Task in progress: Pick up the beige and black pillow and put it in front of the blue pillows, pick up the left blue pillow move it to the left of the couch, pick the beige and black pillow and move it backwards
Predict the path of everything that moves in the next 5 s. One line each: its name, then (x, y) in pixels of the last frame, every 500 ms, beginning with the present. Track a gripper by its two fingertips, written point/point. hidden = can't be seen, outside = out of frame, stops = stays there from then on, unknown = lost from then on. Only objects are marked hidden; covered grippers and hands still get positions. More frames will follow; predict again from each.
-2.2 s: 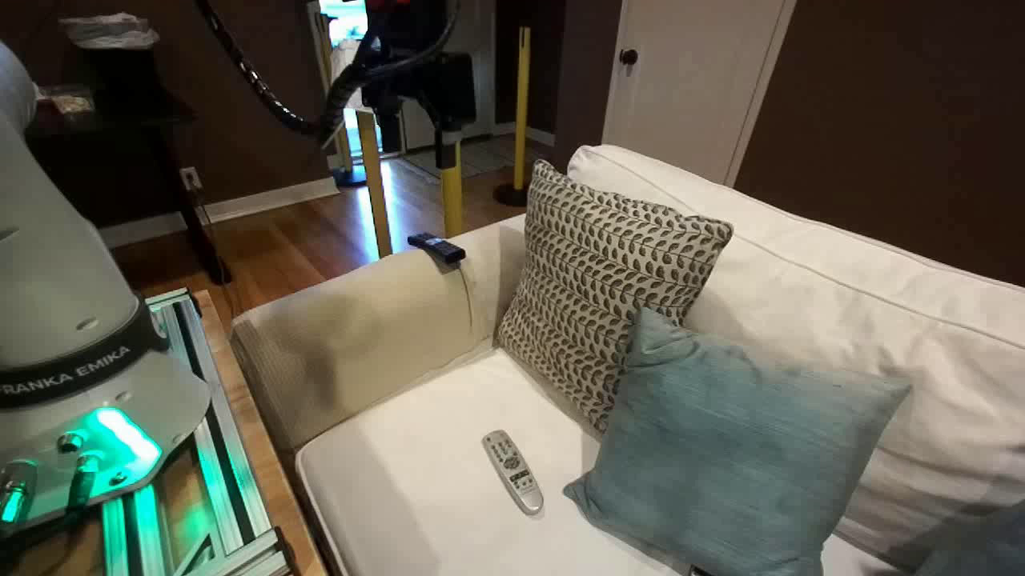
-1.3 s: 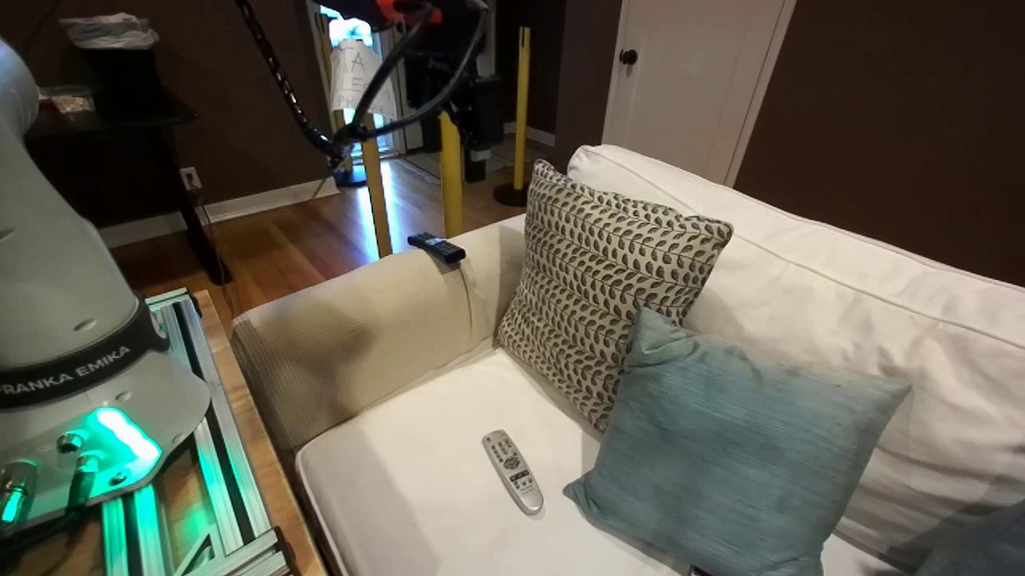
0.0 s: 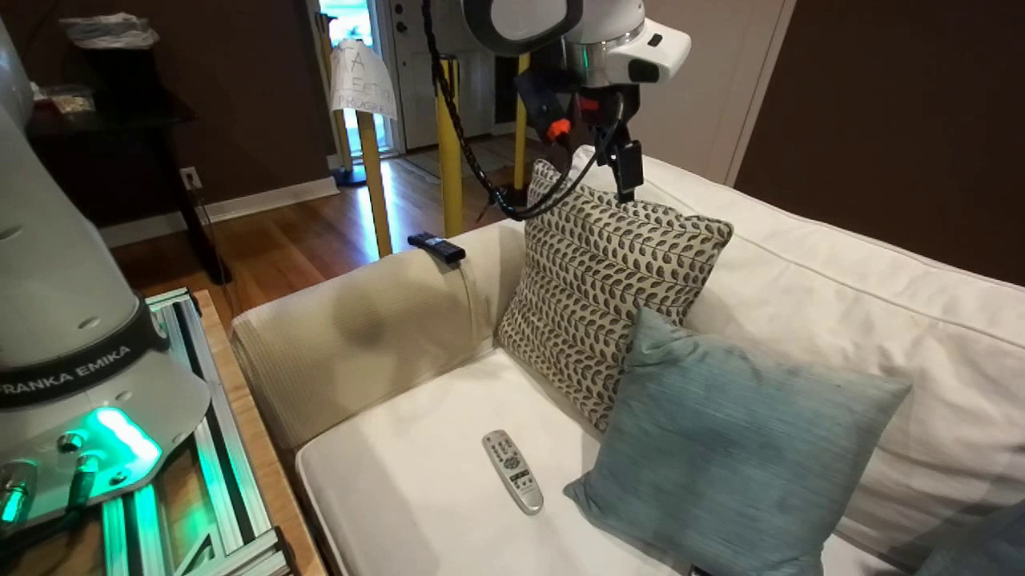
beige and black patterned pillow: (604, 298) (604, 298) (604, 298) (604, 299) (603, 299) (592, 297) (575, 292) (558, 288) (518, 278) (505, 263) (540, 268)
gripper: (626, 201)/(604, 167) (634, 226)/(618, 195) (650, 224)/(638, 194) (647, 236)/(639, 210) (638, 229)/(634, 219) (621, 222)/(620, 221) (593, 215)/(593, 213) (568, 201)/(568, 200) (552, 178)/(552, 176) (543, 135)/(543, 134) (572, 117)/(572, 116)

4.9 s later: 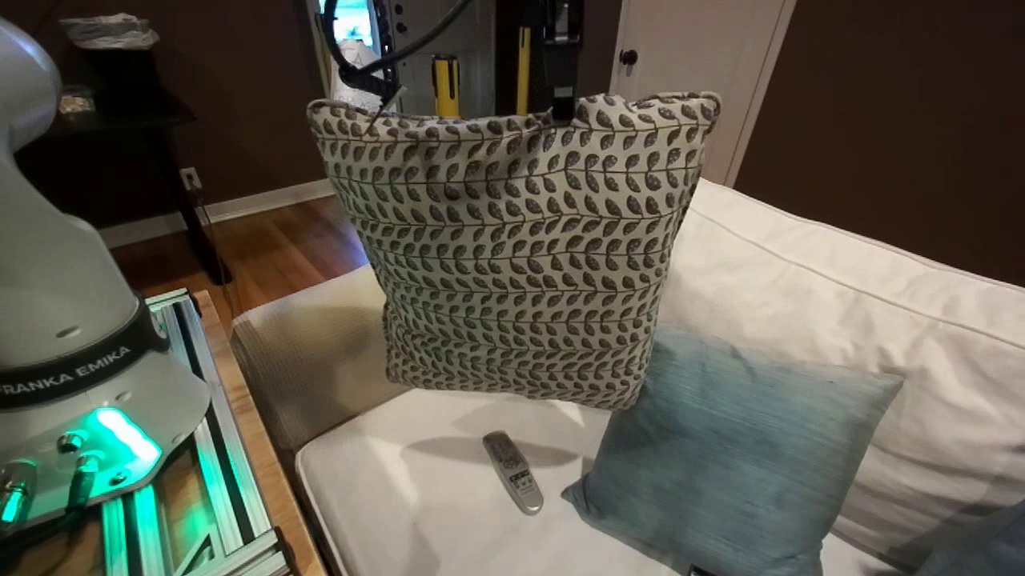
beige and black patterned pillow: (516, 250) (600, 323) (639, 408) (663, 464) (749, 502) (769, 518) (769, 509) stops
gripper: (564, 118)/(564, 117) (596, 126)/(597, 124) (628, 194)/(629, 192) (652, 251)/(653, 248) (728, 309)/(727, 306) (805, 389)/(804, 385) (907, 363)/(885, 330) (849, 287)/(814, 237) (713, 252)/(701, 207) (686, 255)/(675, 210) (674, 302)/(672, 259)

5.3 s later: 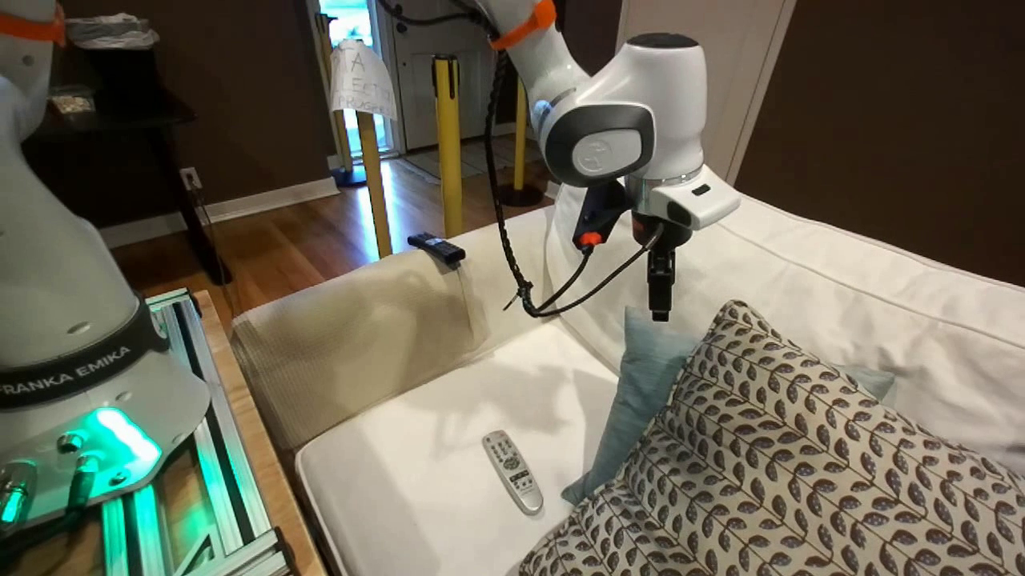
light blue pillow: (727, 450) (727, 450) (727, 450) (727, 450) (727, 450) (712, 425) (653, 347) (605, 316) (579, 320) (565, 322) (565, 322)
gripper: (661, 318)/(662, 279) (658, 336)/(657, 301) (658, 355)/(658, 322) (658, 365)/(659, 342) (660, 354)/(661, 350) (657, 315)/(658, 313) (621, 250)/(622, 249) (580, 212)/(581, 211) (574, 205)/(583, 192) (645, 245)/(654, 206) (692, 326)/(688, 284)

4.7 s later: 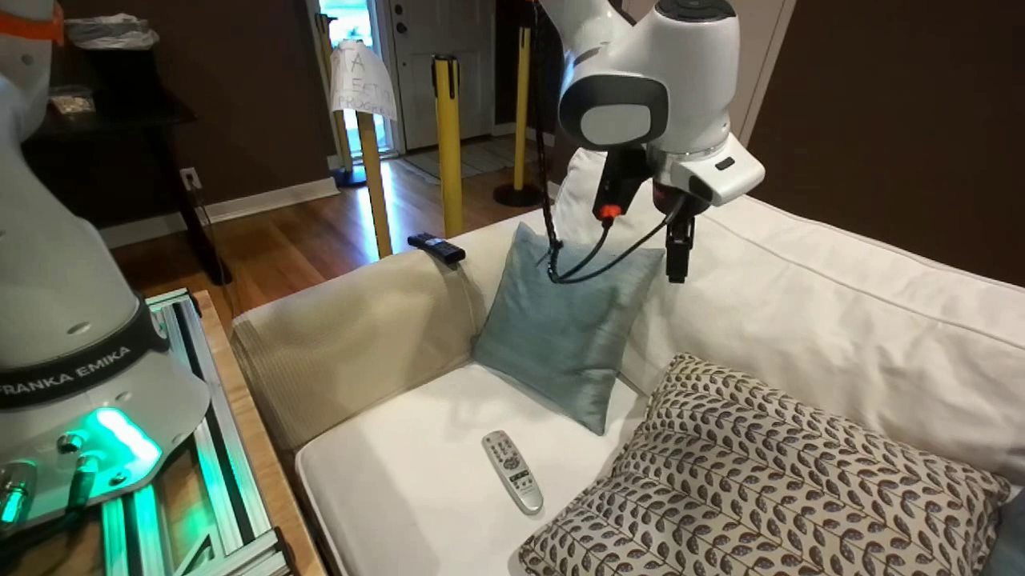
gripper: (676, 280)/(679, 238) (696, 358)/(687, 316) (727, 414)/(707, 372) (744, 474)/(726, 427) (751, 503)/(739, 459) (746, 494)/(743, 478) (761, 492)/(757, 469) (806, 523)/(794, 469) (819, 574)/(811, 511) outside/(793, 519) (783, 569)/(784, 538)

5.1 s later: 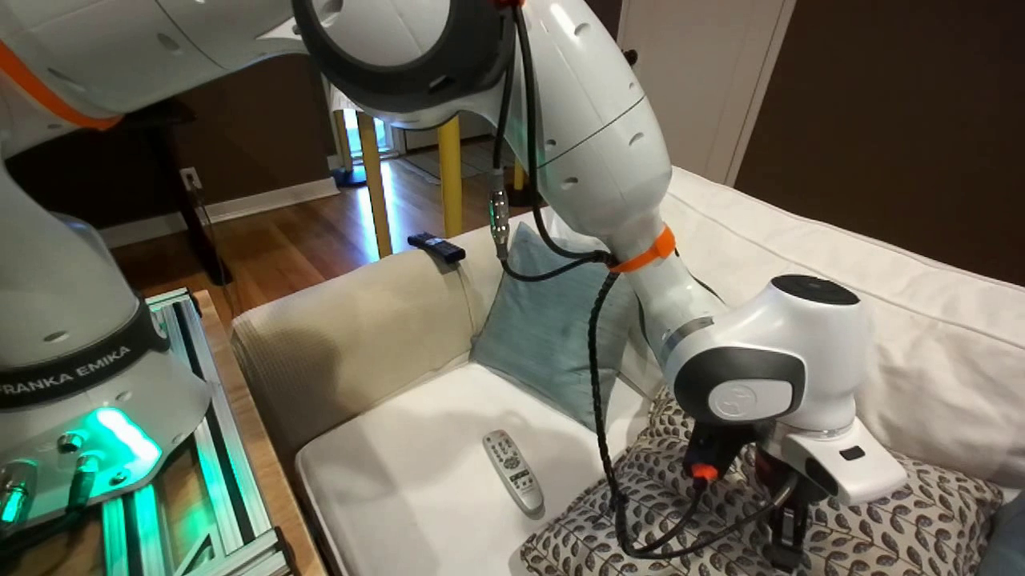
beige and black patterned pillow: (756, 528) (756, 531) (757, 522) (754, 507) (731, 484) (718, 454) (711, 423) (753, 385) (793, 362) (793, 387) (786, 410)
gripper: (782, 568)/(783, 541) (777, 559)/(778, 555) (780, 527)/(781, 523) (773, 459)/(773, 455) (753, 412)/(751, 408) (744, 363)/(741, 359) (746, 320)/(743, 317) (761, 256)/(757, 253) (808, 218)/(805, 215) (799, 269)/(798, 265) (807, 290)/(806, 286)

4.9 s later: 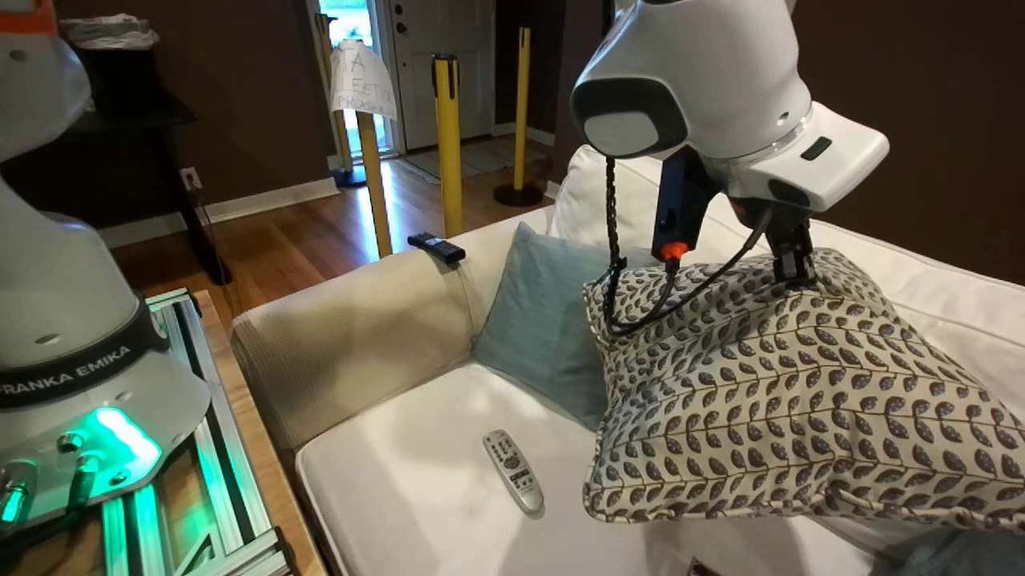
beige and black patterned pillow: (793, 400) (767, 437) (751, 459) (751, 459) (751, 459) (751, 459) (751, 459) (751, 462) (752, 466) (755, 465) (760, 462)
gripper: (804, 281)/(804, 277) (808, 322)/(807, 312) (801, 327)/(795, 283) (789, 332)/(782, 274) (808, 357)/(812, 296) (824, 397)/(835, 338) (841, 427)/(850, 370) (844, 447)/(845, 391) (835, 443)/(835, 407) (830, 429)/(831, 421) (841, 414)/(840, 407)

